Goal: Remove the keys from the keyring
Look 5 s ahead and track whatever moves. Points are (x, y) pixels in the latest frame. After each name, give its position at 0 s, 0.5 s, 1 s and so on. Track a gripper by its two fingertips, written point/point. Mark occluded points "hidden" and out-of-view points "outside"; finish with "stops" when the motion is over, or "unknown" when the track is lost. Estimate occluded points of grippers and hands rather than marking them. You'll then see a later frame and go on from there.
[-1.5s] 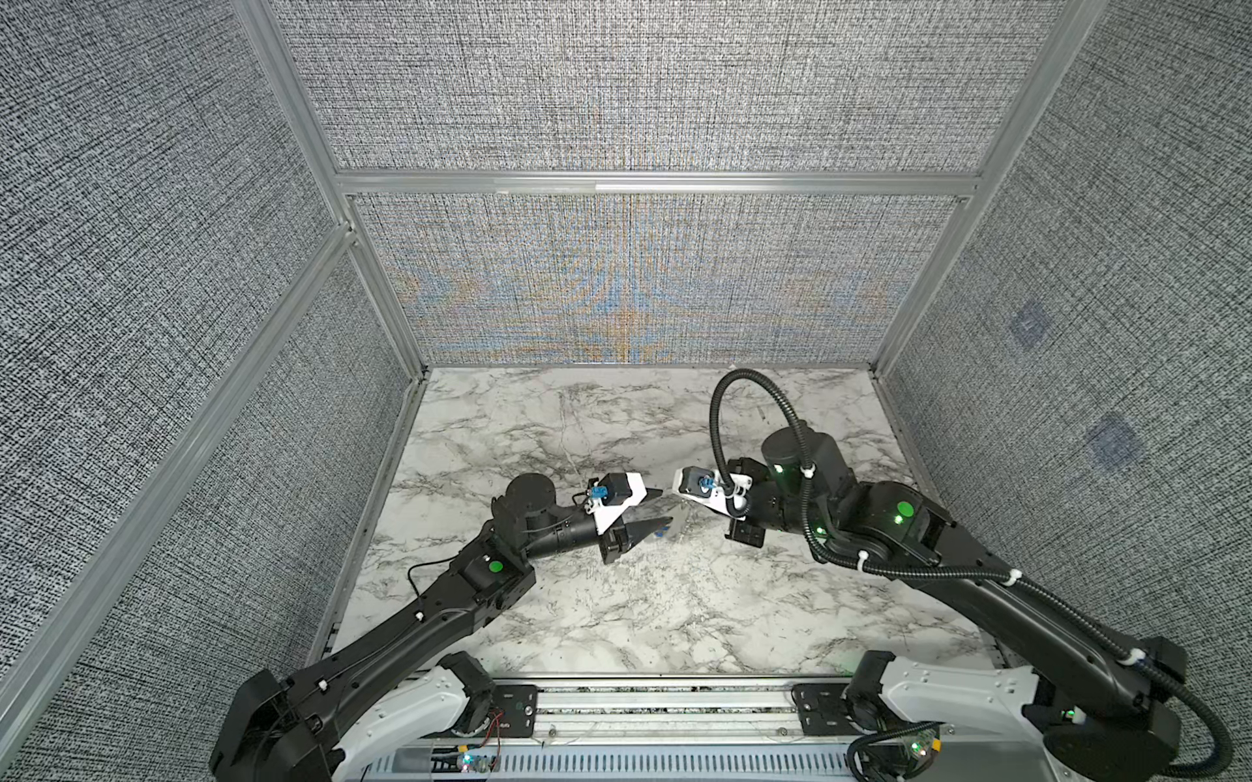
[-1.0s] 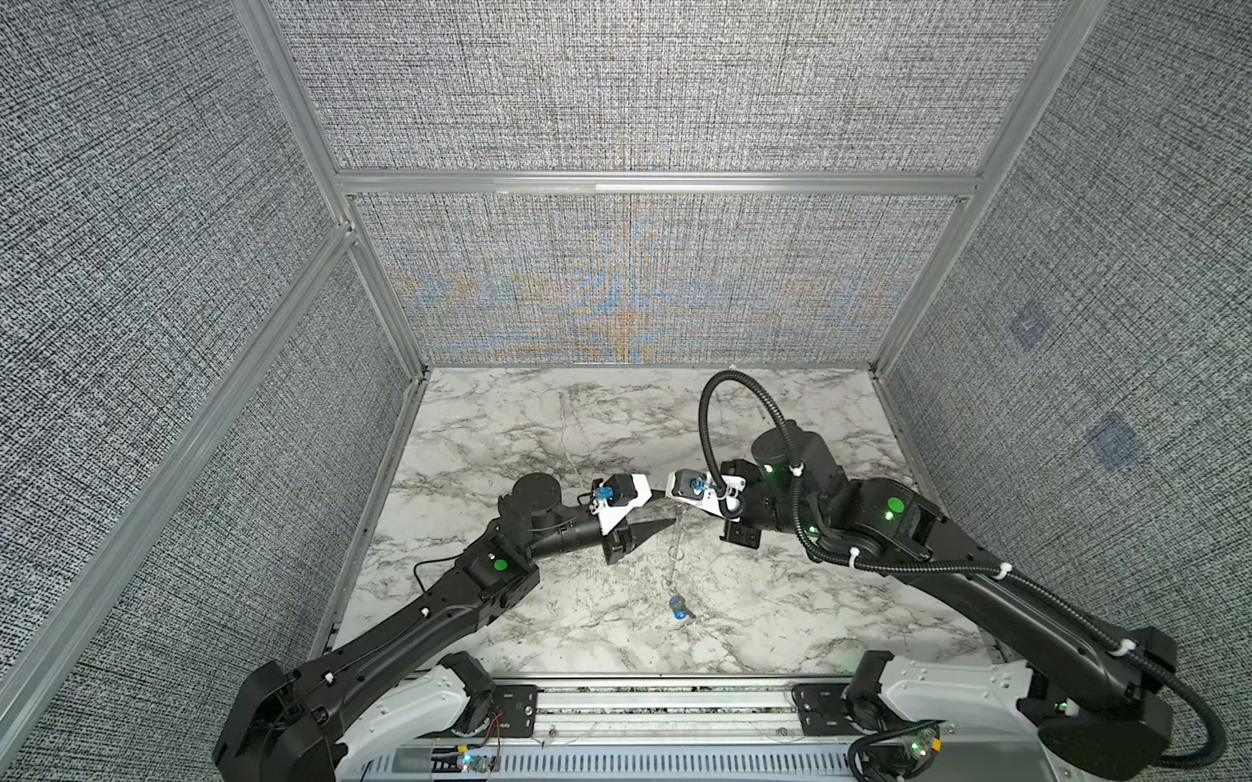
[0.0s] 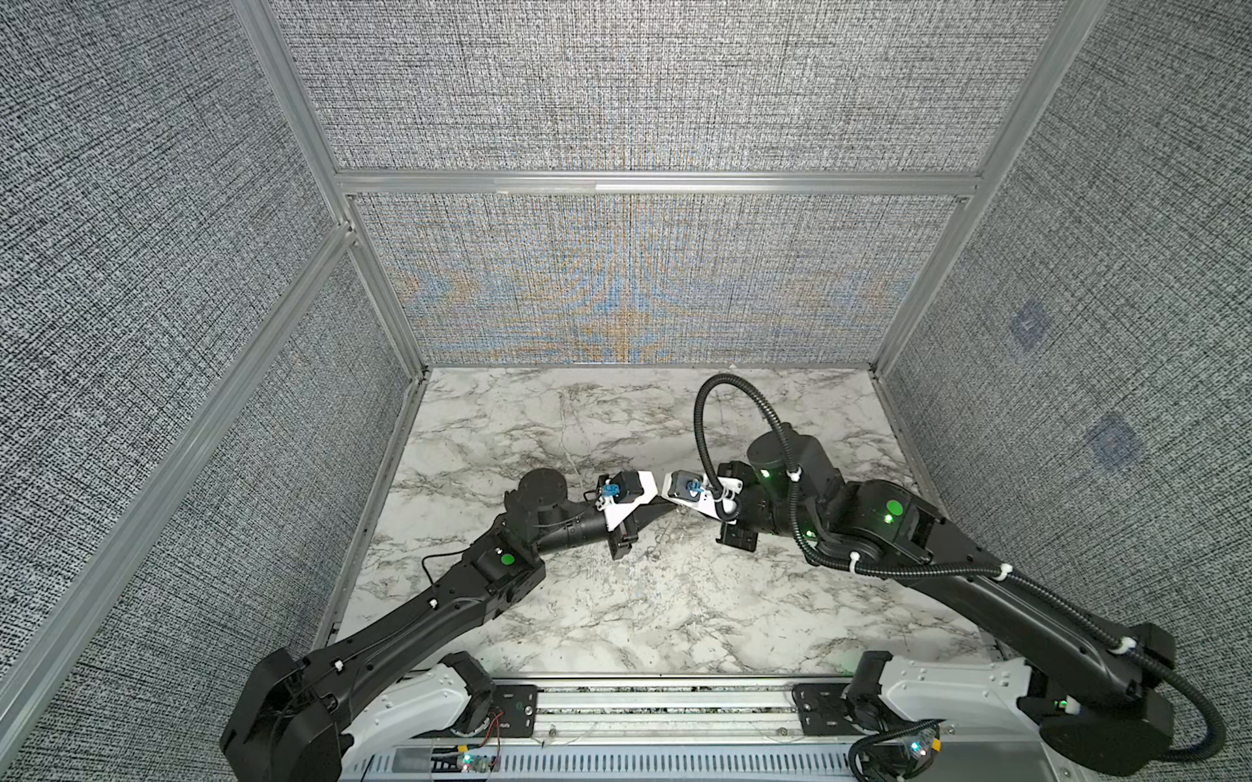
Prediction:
metal plate keyring: (667, 518) (670, 525) (673, 532) (678, 537) (684, 540) (687, 540) (677, 537) (684, 540) (689, 542) (692, 543) (682, 542)
key with blue tag: (655, 543) (661, 553) (666, 562) (678, 570) (694, 576) (691, 583) (662, 579) (678, 586) (691, 581) (693, 588) (670, 586)
robot's right gripper: (687, 500)/(687, 498) (687, 501)/(687, 499) (689, 500)/(690, 498) (697, 500)/(698, 499) (702, 499)/(703, 498) (706, 501)/(706, 500) (701, 496)/(702, 494) (709, 503)/(709, 502) (707, 511)/(707, 509) (710, 519)/(716, 495) (697, 520)/(700, 508)

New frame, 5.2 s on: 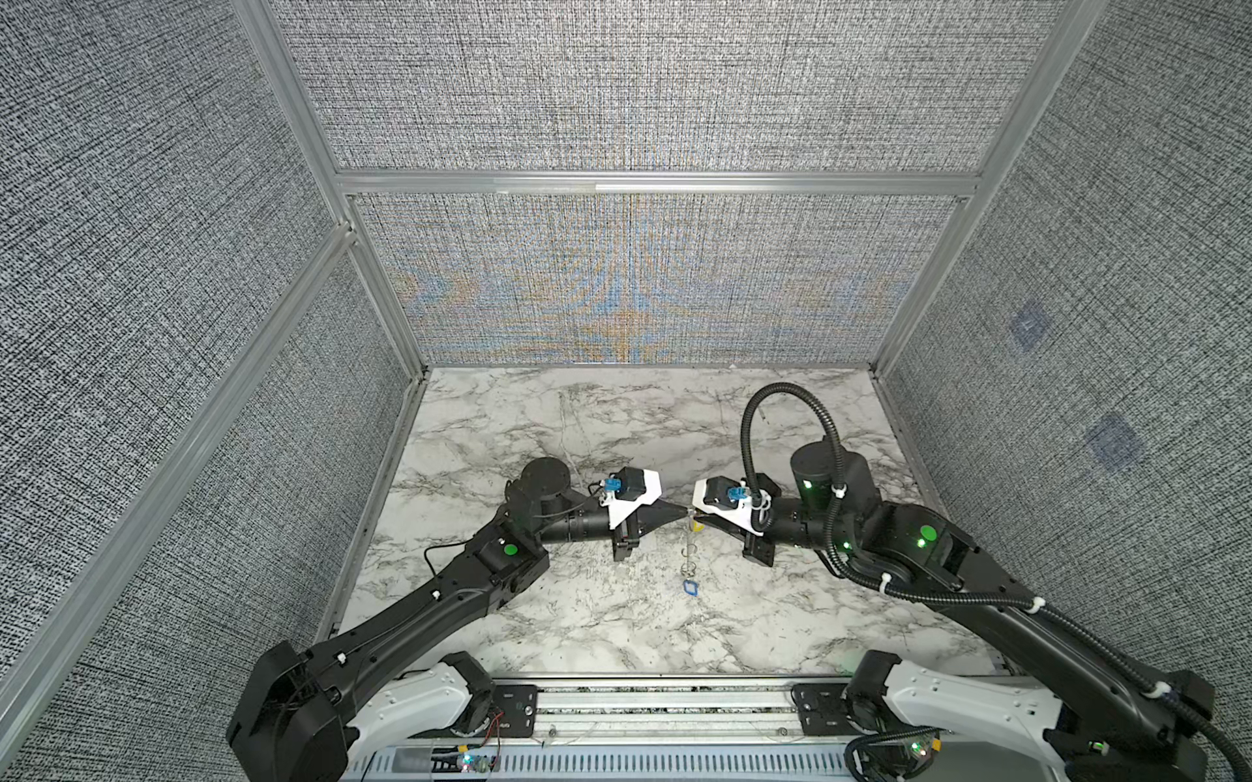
key with blue tag: (691, 586) (677, 585) (663, 583) (671, 584) (679, 575) (684, 575) (686, 579) (711, 559) (704, 571) (689, 585) (682, 573)
robot's left gripper: (686, 512)/(686, 512) (685, 513)/(685, 513) (677, 496)/(681, 517) (693, 507)/(695, 522) (695, 513)/(696, 521) (695, 515)/(695, 515) (690, 509)/(690, 509) (688, 506)/(688, 506) (690, 504)/(690, 504) (688, 497)/(688, 497) (680, 486)/(680, 486)
robot's right gripper: (696, 516)/(697, 510) (695, 514)/(695, 513) (695, 518)/(695, 517) (699, 521)/(699, 520) (703, 522)/(703, 521) (703, 525)/(703, 524) (714, 527)/(720, 503) (711, 514)/(720, 493) (702, 507)/(710, 487) (700, 496)/(701, 494) (700, 491)/(700, 490)

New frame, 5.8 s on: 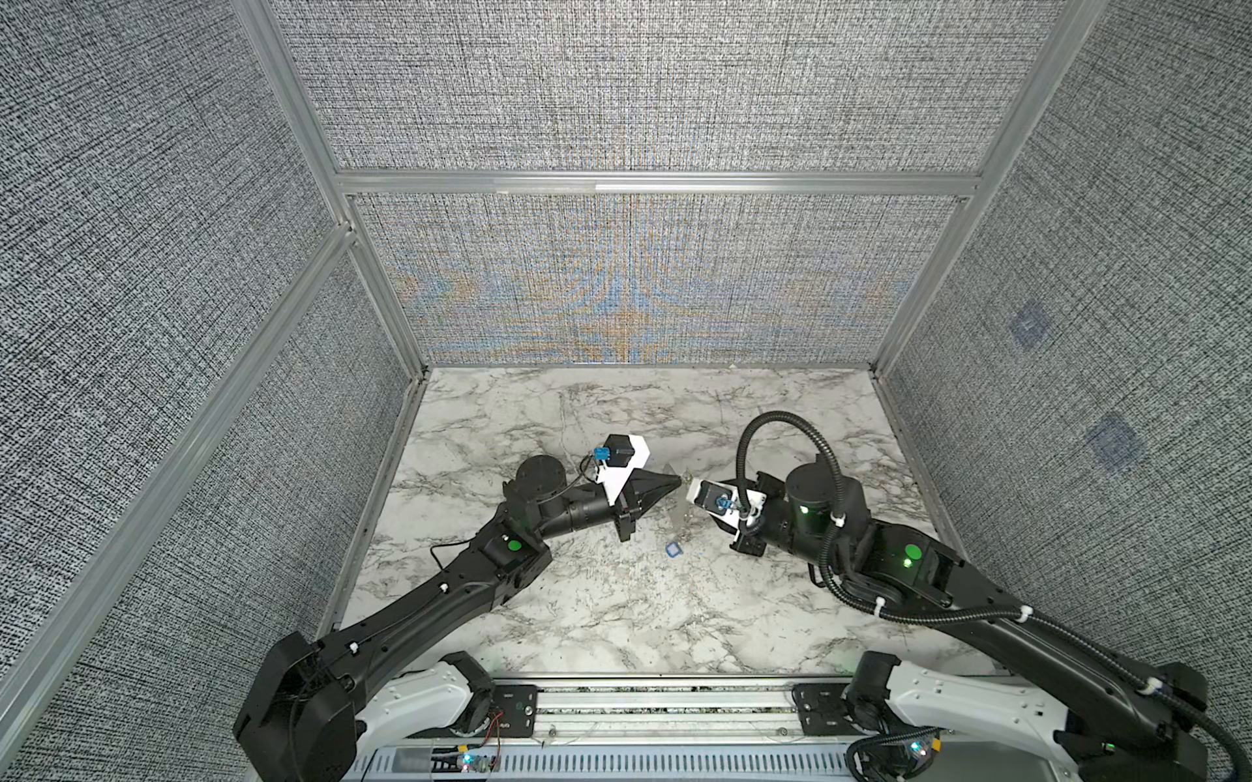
metal plate keyring: (687, 514) (692, 509) (692, 519) (689, 528) (685, 519) (689, 534) (691, 532) (692, 524) (694, 539) (694, 529) (695, 529)
key with blue tag: (673, 549) (691, 543) (693, 562) (681, 579) (673, 551) (679, 585) (687, 581) (685, 559) (688, 589) (684, 568) (683, 564)
robot's left gripper: (680, 481)/(680, 481) (684, 484)/(684, 484) (686, 490)/(686, 490) (689, 493)/(689, 493) (689, 496)/(689, 496) (691, 499)/(691, 499) (690, 496)/(691, 500) (687, 485)/(691, 505) (695, 491)/(697, 503) (699, 493)/(700, 501) (701, 501)/(701, 501)

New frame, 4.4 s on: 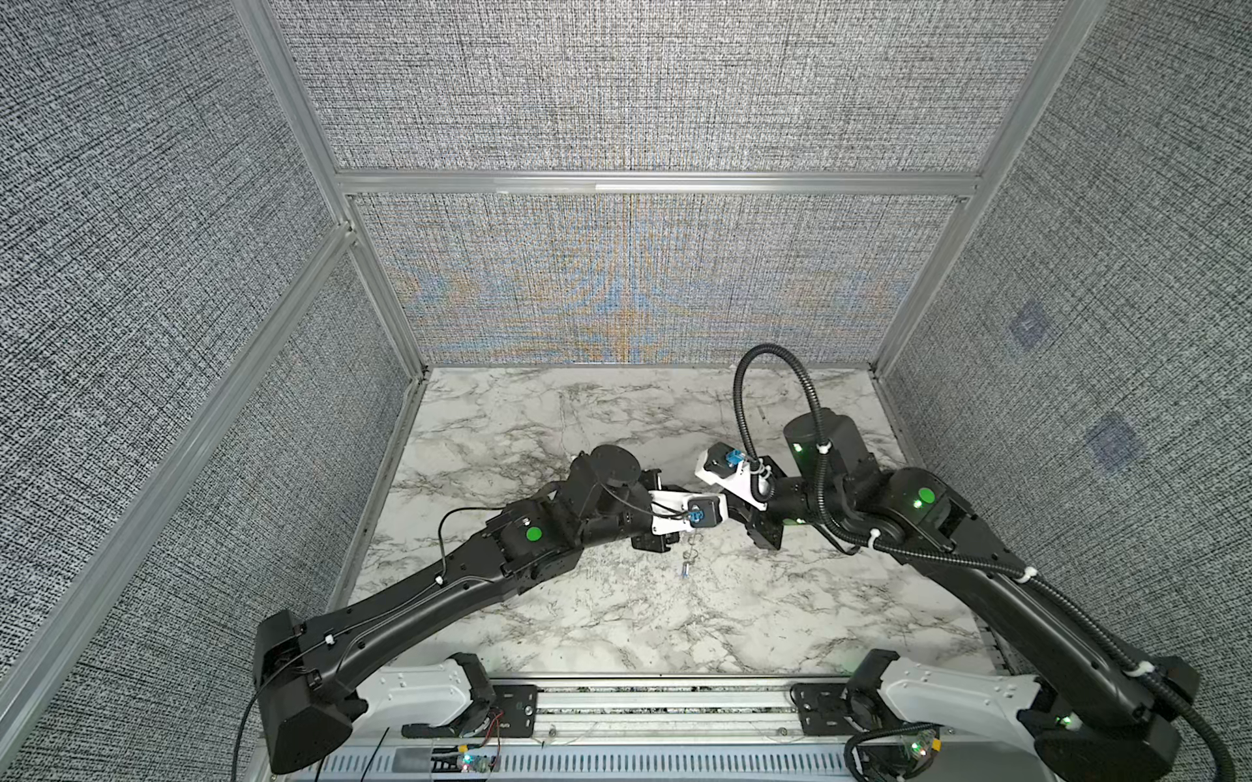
robot's left gripper: (698, 493)/(699, 501) (700, 500)/(700, 500) (697, 507)/(697, 507) (699, 514)/(699, 514) (704, 515)/(704, 515) (703, 519)/(703, 519) (704, 518)/(704, 518) (700, 514)/(700, 514) (695, 509)/(695, 509) stops
robot's right gripper: (707, 505)/(707, 504) (709, 507)/(709, 506) (724, 516)/(733, 490) (729, 514)/(737, 488) (720, 511)/(722, 482) (717, 521)/(713, 494) (719, 520)/(717, 511) stops

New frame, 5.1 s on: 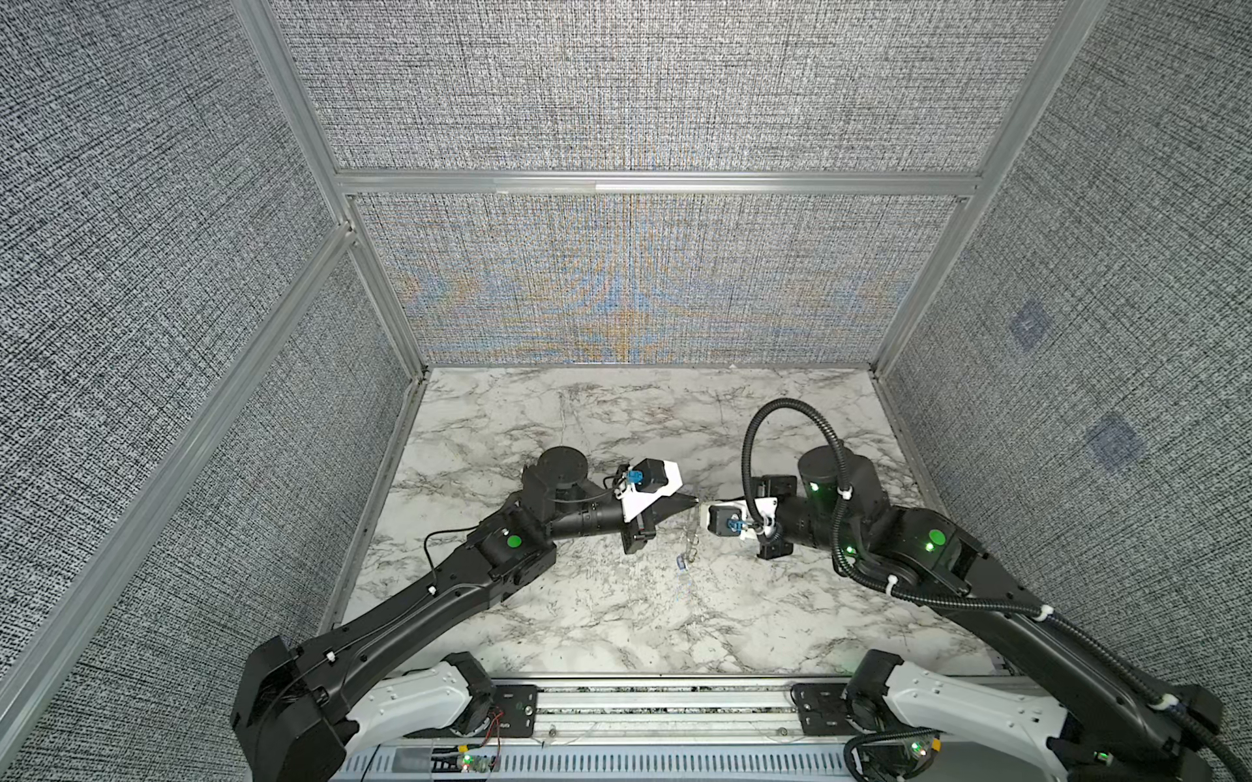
robot's left gripper: (694, 500)/(694, 500) (695, 494)/(695, 494) (691, 488)/(691, 488) (696, 492)/(696, 492) (698, 500)/(698, 500) (699, 499)/(699, 499) (688, 479)/(693, 502) (677, 472)/(681, 497) (690, 485)/(691, 504) (697, 487)/(698, 500) (701, 492)/(701, 495)

